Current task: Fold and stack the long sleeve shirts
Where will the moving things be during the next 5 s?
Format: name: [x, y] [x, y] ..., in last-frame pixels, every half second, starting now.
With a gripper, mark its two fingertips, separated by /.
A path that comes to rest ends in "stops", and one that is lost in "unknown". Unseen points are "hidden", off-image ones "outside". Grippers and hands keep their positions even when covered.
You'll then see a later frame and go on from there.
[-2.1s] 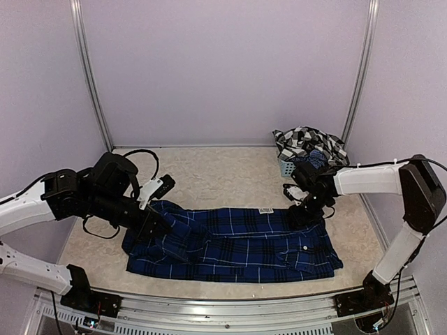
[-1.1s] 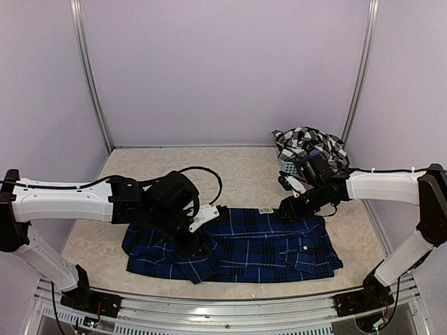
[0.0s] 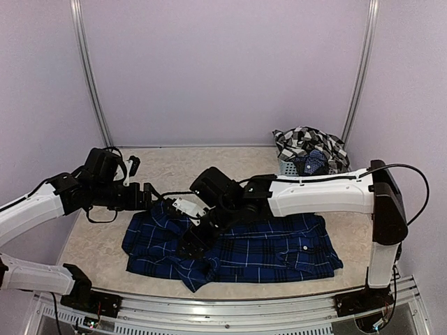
robot's left gripper: [139, 201]/[161, 199] [143, 216]/[162, 213] [150, 225]/[168, 221] [169, 235]/[184, 230] [171, 227]/[185, 221] [168, 222]/[178, 217] [169, 224]/[169, 224] [152, 222]/[152, 222] [149, 228]/[150, 228] stops
robot's right gripper: [178, 254]/[191, 233] [189, 265]/[195, 253] [207, 247]/[207, 247] [219, 235]/[219, 234] [215, 232]/[215, 231] [212, 238]/[212, 238] [215, 233]/[215, 233] [224, 222]/[225, 221] [226, 222]/[227, 221] [210, 235]/[224, 227] [221, 237]/[245, 223]

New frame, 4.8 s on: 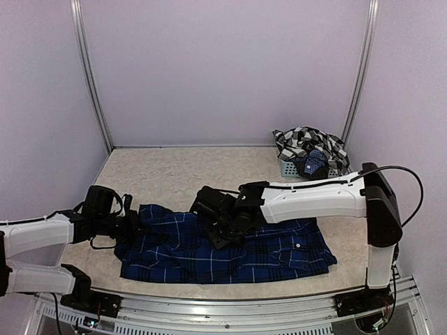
robot's right gripper: [212, 238]/[229, 228] [222, 228]/[246, 215] [215, 231]/[229, 224] [223, 234]/[226, 232] [247, 217]/[247, 217] [251, 229]/[258, 227] [233, 223]/[262, 212] [259, 207]/[278, 197] [252, 219]/[262, 210] [237, 227]/[248, 213] [240, 233]/[254, 218]

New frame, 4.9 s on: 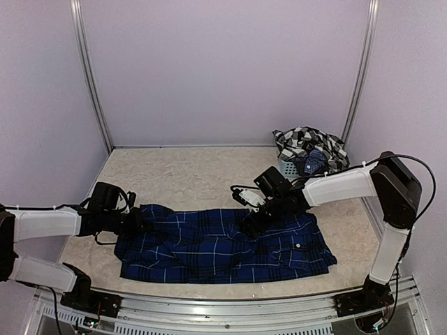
robot's left gripper: [152, 226]/[152, 226] [152, 226]/[152, 226] [152, 226]/[152, 226] [152, 226]/[152, 226] [152, 225]/[152, 225] [150, 223]/[150, 223] [151, 219]/[157, 212] [150, 209]/[160, 198] [153, 206]/[164, 197] [163, 216]/[173, 209] [157, 229]/[167, 225]
robot's right gripper: [240, 233]/[254, 219] [243, 230]/[251, 221] [246, 233]/[253, 225] [250, 231]/[250, 230] [257, 201]/[257, 201] [275, 191]/[275, 190] [278, 194]/[279, 194] [278, 193]/[279, 193] [271, 197]/[271, 197] [277, 194]/[277, 193] [279, 185]/[279, 184]

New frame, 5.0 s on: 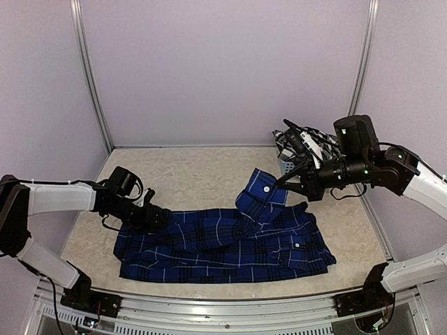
robot's left gripper: [157, 230]/[167, 226] [151, 230]/[161, 226] [154, 218]/[164, 213] [154, 210]/[165, 203] [165, 205]/[177, 201] [198, 221]/[210, 222] [200, 236]/[213, 239] [201, 237]/[214, 240] [200, 235]/[213, 238] [184, 220]/[199, 220] [177, 221]/[190, 220]
robot's right gripper: [278, 183]/[279, 183] [286, 182]/[286, 182] [298, 197]/[298, 197] [304, 209]/[304, 209] [304, 221]/[307, 219] [298, 216]/[309, 212] [294, 214]/[304, 212] [292, 216]/[299, 215] [293, 217]/[297, 216] [296, 208]/[296, 208] [297, 205]/[297, 205]

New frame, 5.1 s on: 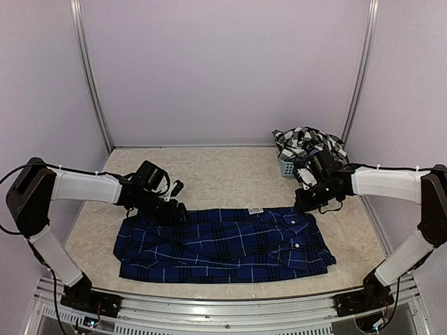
robot's left gripper: [178, 222]/[191, 222] [184, 224]/[193, 225] [187, 229]/[188, 229] [191, 214]/[192, 214] [184, 219]/[186, 219] [177, 222]/[187, 224] [170, 203]/[186, 206] [167, 234]/[183, 238] [168, 234]/[185, 237] [168, 229]/[185, 228] [151, 238]/[168, 232]
robot's right gripper: [296, 206]/[296, 206] [293, 211]/[293, 211] [292, 214]/[292, 214] [292, 215]/[292, 215] [296, 214]/[297, 213] [290, 214]/[295, 213] [270, 217]/[275, 214] [279, 223]/[283, 221] [283, 220]/[289, 218] [283, 211]/[290, 209] [283, 212]/[290, 209]

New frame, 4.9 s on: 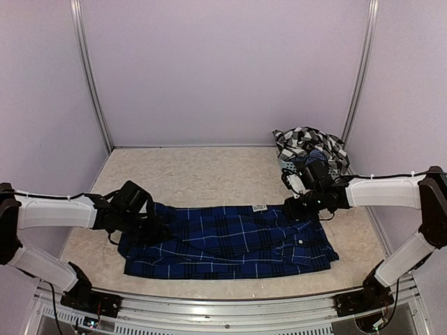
blue plaid long sleeve shirt: [226, 242] [232, 230] [236, 218] [224, 222] [206, 234] [208, 235] [212, 237] [215, 236] stops
robot's left gripper: [152, 239]/[170, 234] [159, 214]/[176, 209] [180, 180]/[195, 175] [177, 177]/[192, 172] [170, 161]/[186, 154] [191, 174]/[207, 168] [215, 172]/[229, 167] [229, 174]/[242, 169] [202, 141]/[217, 134] [183, 175]/[202, 171] [182, 227]/[202, 234]
robot's right gripper: [283, 211]/[290, 209] [286, 209]/[294, 206] [286, 228]/[292, 225] [267, 249]/[273, 247] [228, 275]/[236, 268] [224, 262]/[236, 250] [236, 245]/[251, 235] [245, 239]/[260, 231] [247, 240]/[262, 232] [244, 231]/[258, 223] [248, 242]/[260, 232]

